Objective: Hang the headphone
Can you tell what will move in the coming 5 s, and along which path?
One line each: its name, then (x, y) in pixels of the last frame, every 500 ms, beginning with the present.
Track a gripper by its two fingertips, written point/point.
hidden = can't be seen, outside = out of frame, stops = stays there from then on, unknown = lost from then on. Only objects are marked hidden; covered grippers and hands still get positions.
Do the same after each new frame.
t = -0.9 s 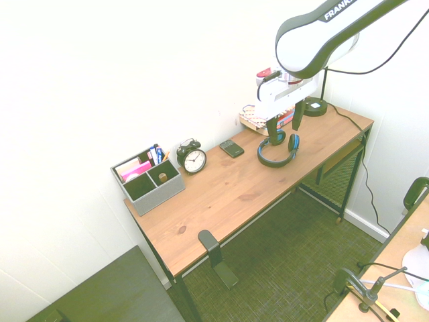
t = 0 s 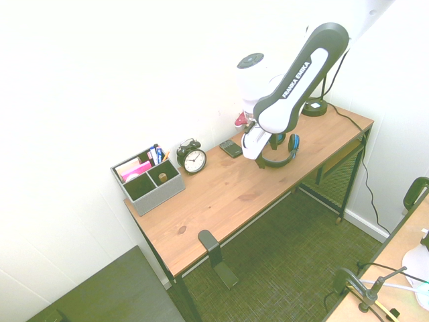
black and blue headphones: (279, 149) (279, 149) (279, 149) (279, 149) (278, 149) (271, 143) (260, 152) (256, 243) (259, 280) (247, 280) (242, 278)
robot gripper: (261, 168)/(275, 150) (264, 172)/(278, 155) (259, 172)/(272, 158) (259, 168)/(268, 160) (260, 165)/(265, 161) (254, 156)/(258, 154) (238, 169)/(242, 166) (222, 256)/(226, 253) (228, 287)/(232, 284) (220, 287)/(224, 284) (214, 284)/(221, 280)

